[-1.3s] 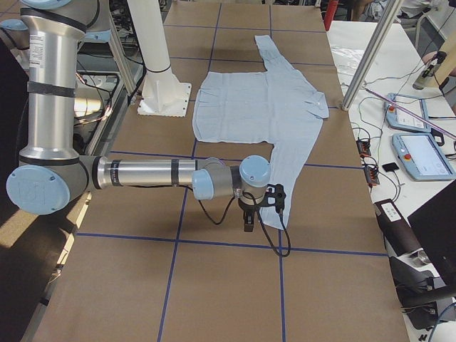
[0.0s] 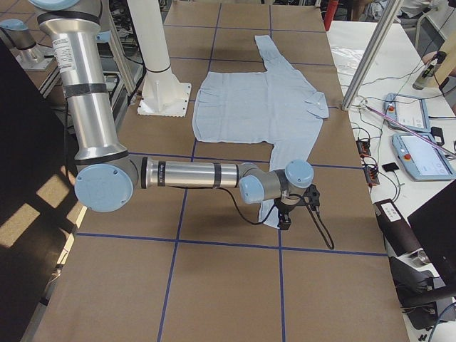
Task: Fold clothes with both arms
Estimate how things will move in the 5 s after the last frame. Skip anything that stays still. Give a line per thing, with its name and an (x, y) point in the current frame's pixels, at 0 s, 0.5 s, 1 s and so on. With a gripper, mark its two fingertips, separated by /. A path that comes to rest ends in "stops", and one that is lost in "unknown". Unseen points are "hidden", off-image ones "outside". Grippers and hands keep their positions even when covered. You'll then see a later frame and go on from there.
light blue shirt: (269, 113) (269, 113) (269, 113) (269, 113) (269, 113) (269, 112) (269, 112) (268, 109) (267, 105) stops
robot's right gripper: (276, 203)/(279, 225) (282, 208)/(285, 228) (282, 212)/(286, 230) (282, 218)/(285, 234) (283, 222)/(285, 232) (285, 226)/(285, 226) (286, 205)/(286, 206) (279, 152)/(279, 152) (277, 100)/(277, 100) (278, 71)/(278, 71) (279, 68)/(278, 70)

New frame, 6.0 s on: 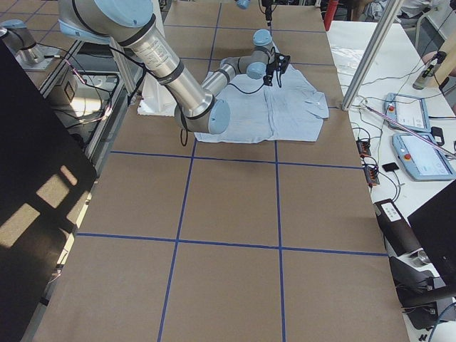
robot's left gripper: (270, 21)/(269, 26) (262, 31)/(261, 36) (257, 32)/(257, 37) (256, 35)/(256, 39) (256, 38)/(256, 38) (260, 37)/(260, 37) (277, 43)/(277, 43) (280, 77)/(280, 77) (275, 102)/(275, 102) (269, 103)/(273, 104) (258, 85)/(262, 86)
robot's right gripper: (278, 71)/(271, 85) (276, 79)/(270, 93) (276, 81)/(270, 94) (276, 80)/(270, 94) (276, 80)/(270, 94) (277, 80)/(270, 94) (280, 97)/(274, 112) (283, 132)/(281, 149) (281, 146)/(280, 163) (279, 144)/(277, 161) (256, 129)/(251, 145)

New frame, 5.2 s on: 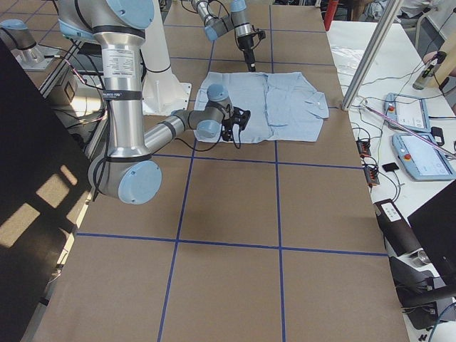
robot's left gripper: (252, 73)/(254, 73) (249, 65)/(251, 66) (251, 64)/(253, 65) (251, 63)/(254, 64) (252, 63)/(255, 64) (248, 60)/(251, 61) (223, 62)/(227, 66) (212, 66)/(215, 72) (209, 69)/(212, 74) (210, 73)/(211, 75) (208, 72)/(208, 72)
robot's right gripper: (239, 125)/(232, 140) (216, 124)/(208, 136) (212, 131)/(203, 141) (208, 134)/(200, 143) (204, 138)/(201, 142) (199, 138)/(199, 138) (193, 133)/(193, 133) stops

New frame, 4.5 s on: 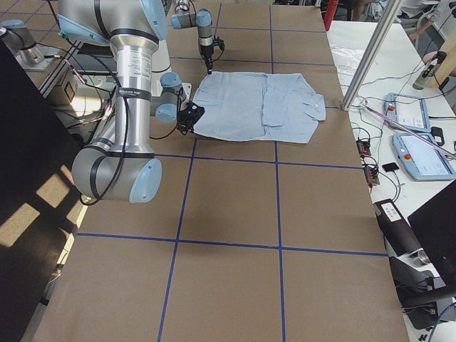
light blue shirt: (261, 106) (261, 106) (262, 105) (264, 104) (271, 105) (277, 106) (280, 106) (283, 107) stops
robot's left gripper: (210, 74)/(211, 75) (208, 71)/(208, 71) (206, 61)/(206, 61) (226, 53)/(226, 53) (251, 50)/(251, 50) (269, 52)/(269, 52) (284, 62)/(284, 62) (289, 68)/(289, 68) (292, 68)/(292, 68) stops
robot's right gripper: (193, 132)/(193, 132) (193, 130)/(193, 130) (196, 123)/(196, 123) (216, 117)/(216, 117) (242, 111)/(242, 111) (266, 111)/(266, 111) (288, 124)/(288, 124) (298, 130)/(297, 130) (304, 136)/(304, 136) stops

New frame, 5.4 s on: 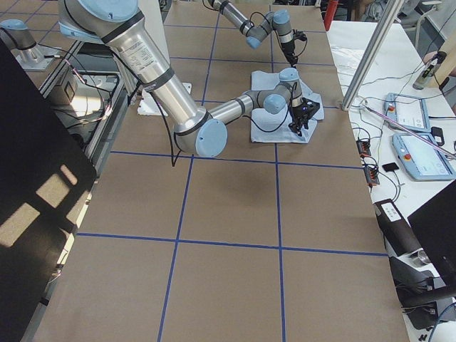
light blue shirt: (285, 108) (285, 108) (285, 108) (285, 108) (285, 108) (283, 108) (279, 108) (260, 113) (235, 121) (223, 125) (223, 125)
robot's left gripper: (294, 69)/(294, 70) (296, 65)/(298, 67) (299, 61)/(301, 63) (302, 57)/(305, 58) (304, 53)/(306, 54) (303, 52)/(305, 53) (302, 52)/(305, 53) (299, 52)/(301, 53) (269, 57)/(271, 57) (246, 68)/(249, 69) (232, 77)/(236, 80)
robot's right gripper: (306, 130)/(301, 136) (287, 126)/(280, 135) (267, 131)/(259, 141) (262, 134)/(254, 143) (258, 139)/(253, 145) (255, 139)/(255, 139) (242, 130)/(242, 130) (200, 126)/(200, 126) (163, 125)/(163, 125) (161, 119)/(152, 128) (194, 117)/(183, 128)

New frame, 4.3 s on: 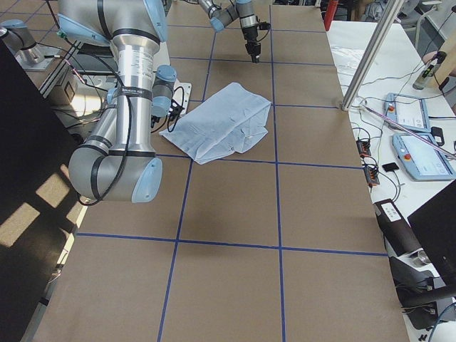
light blue shirt: (223, 125) (223, 125) (223, 125) (223, 125) (223, 125) (230, 121) (244, 112) (259, 103) stops
robot's left gripper: (255, 63)/(258, 63) (238, 73)/(242, 75) (228, 81)/(232, 84) (226, 83)/(230, 86) (227, 85)/(231, 88) (231, 87)/(232, 88) (255, 77)/(255, 77) (295, 77)/(295, 77) (296, 72)/(299, 73) (283, 62)/(286, 63) (280, 60)/(282, 61)
robot's right gripper: (157, 122)/(153, 127) (176, 118)/(165, 128) (212, 114)/(200, 125) (228, 114)/(218, 126) (231, 114)/(221, 126) (231, 114)/(221, 126) (232, 114)/(222, 127) (232, 115)/(222, 127) (235, 107)/(226, 120) (226, 97)/(221, 109) (217, 98)/(220, 109)

